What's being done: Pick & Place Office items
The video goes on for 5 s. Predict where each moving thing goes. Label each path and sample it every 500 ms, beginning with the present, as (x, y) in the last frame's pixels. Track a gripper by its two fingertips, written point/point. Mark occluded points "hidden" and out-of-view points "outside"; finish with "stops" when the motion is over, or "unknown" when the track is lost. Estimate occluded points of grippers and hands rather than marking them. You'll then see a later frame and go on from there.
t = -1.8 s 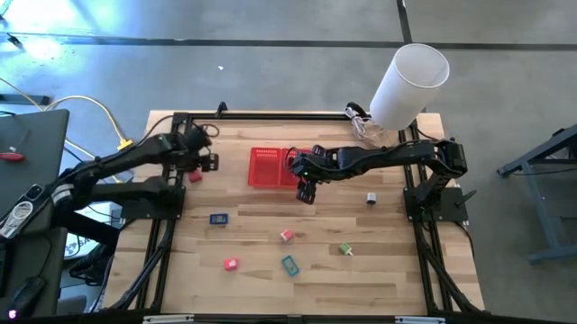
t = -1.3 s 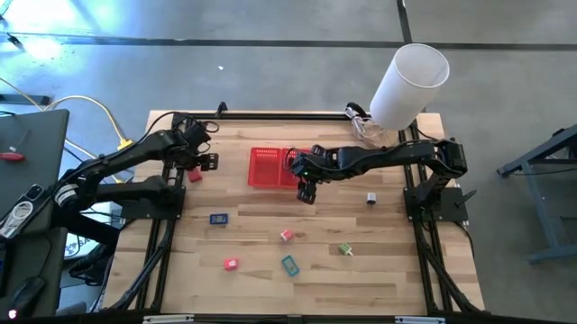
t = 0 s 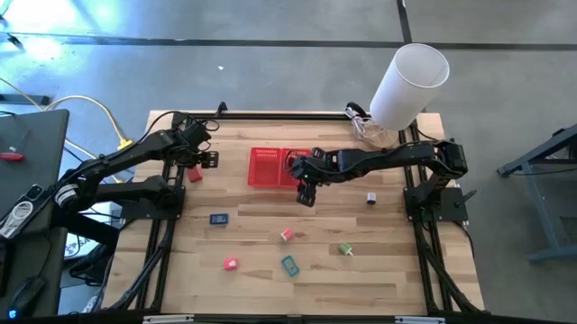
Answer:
robot's left gripper: (194, 162)/(206, 163) (194, 162)/(206, 163) (193, 163)/(205, 164) (189, 165)/(206, 166) (190, 165)/(206, 165) (193, 171)/(209, 167) (188, 173)/(204, 167) (185, 176)/(201, 168) (181, 181)/(198, 175) stops

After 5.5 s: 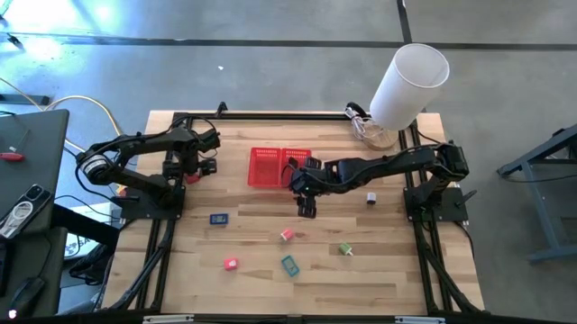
small red box-shaped office item: (193, 176) (193, 176) (195, 175) (196, 175) (196, 175) (198, 176) (204, 176) (212, 173) (221, 167) (232, 166) (253, 182)
robot's left gripper: (181, 178)/(199, 178) (183, 178)/(200, 177) (190, 176)/(206, 177) (193, 172)/(208, 176) (194, 172)/(209, 176) (195, 176)/(207, 179) (199, 177)/(208, 180) (218, 162)/(226, 166) (221, 156)/(227, 163) (233, 163)/(237, 172) (260, 175)/(260, 188)
robot's right gripper: (295, 198)/(297, 184) (295, 198)/(297, 184) (295, 198)/(297, 184) (295, 198)/(297, 184) (295, 198)/(297, 184) (295, 198)/(297, 184) (296, 198)/(299, 184) (304, 197)/(308, 183) (335, 185)/(341, 172) (351, 178)/(360, 166) (322, 207)/(321, 192)

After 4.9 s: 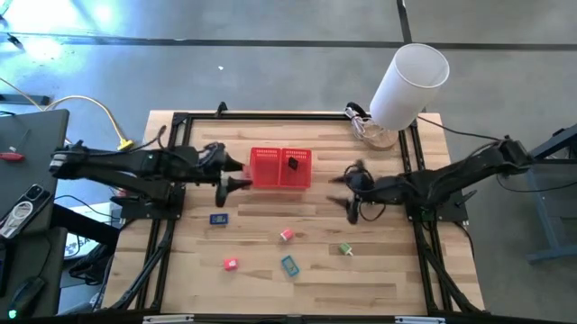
small red box-shaped office item: (246, 177) (279, 199) (287, 202) (285, 203) (286, 204) (288, 206) (290, 208) (292, 210) (293, 212) stops
robot's left gripper: (252, 170)/(253, 182) (285, 193)/(284, 208) (293, 196)/(291, 211) (290, 195)/(287, 212) (290, 195)/(285, 211) (299, 192)/(294, 207) (298, 205)/(290, 219) (300, 204)/(293, 217) (300, 201)/(294, 215) (301, 199)/(293, 216) (294, 190)/(288, 207)
robot's right gripper: (326, 198)/(328, 184) (311, 205)/(310, 191) (305, 212)/(299, 200) (302, 213)/(293, 200) (298, 213)/(289, 199) (298, 217)/(288, 204) (298, 224)/(288, 211) (294, 220)/(286, 207) (295, 222)/(287, 209) (295, 223)/(291, 217) (292, 220)/(289, 213)

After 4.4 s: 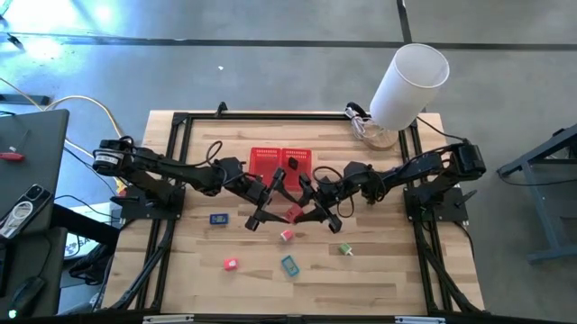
small red box-shaped office item: (294, 213) (292, 215) (291, 212) (292, 201) (294, 201) (293, 199) (292, 199) (292, 199) (292, 198) (290, 198) (284, 204)
robot's left gripper: (301, 200)/(293, 216) (299, 195)/(291, 212) (284, 168)/(286, 183) (285, 179)/(284, 195) (285, 189)/(282, 206) (288, 186)/(286, 204) (295, 193)/(293, 212) (300, 190)/(298, 208) (299, 196)/(297, 213) (299, 194)/(299, 202) (295, 191)/(295, 198)
robot's right gripper: (296, 223)/(291, 216) (294, 222)/(290, 216) (287, 212)/(286, 205) (290, 206)/(290, 199) (291, 205)/(291, 197) (289, 202)/(290, 195) (289, 202)/(290, 195) (289, 204)/(290, 196) (289, 204)/(290, 197) (290, 203)/(290, 196) (290, 209)/(293, 186)

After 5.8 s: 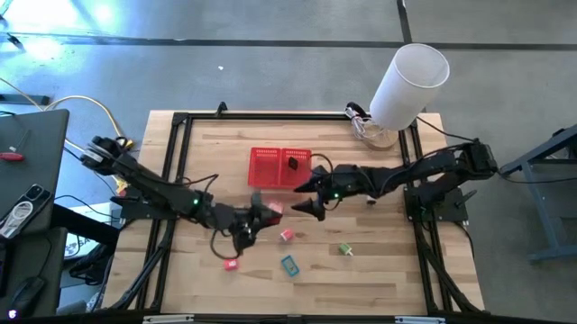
small red box-shaped office item: (274, 212) (283, 205) (291, 198) (295, 194) stops
robot's left gripper: (282, 217)/(280, 222) (292, 211)/(290, 210) (298, 205)/(296, 204) (302, 202)/(300, 201) (302, 204)/(300, 203) (301, 206)/(300, 208) (293, 202)/(296, 210) (272, 178)/(275, 182) (257, 189)/(258, 190) (261, 175)/(261, 176) (265, 185)/(265, 186)
robot's right gripper: (291, 206)/(294, 192) (290, 202)/(292, 193) (289, 200)/(290, 190) (289, 199)/(290, 192) (288, 193)/(289, 188) (288, 193)/(289, 188) (288, 186)/(289, 181) (288, 189)/(289, 183) (289, 194)/(290, 188) stops

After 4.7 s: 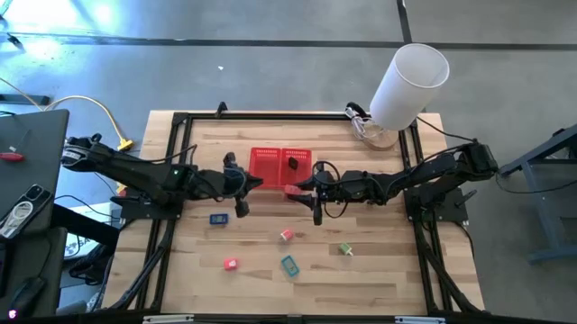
robot's left gripper: (263, 179)/(264, 180) (266, 185)/(267, 187) (266, 183)/(268, 195) (270, 180)/(273, 193) (277, 186)/(280, 198) (286, 197)/(286, 209) (292, 189)/(294, 201) (295, 190)/(296, 202) (295, 192)/(296, 200) (295, 193)/(296, 200) (290, 191)/(291, 198)
robot's right gripper: (288, 194)/(289, 188) (288, 194)/(289, 188) (288, 196)/(289, 189) (288, 197)/(289, 190) (288, 198)/(288, 191) (288, 199)/(288, 192) (288, 197)/(288, 190) (288, 198)/(288, 191) (288, 199)/(288, 192) (289, 207)/(289, 193) (298, 208)/(298, 187)

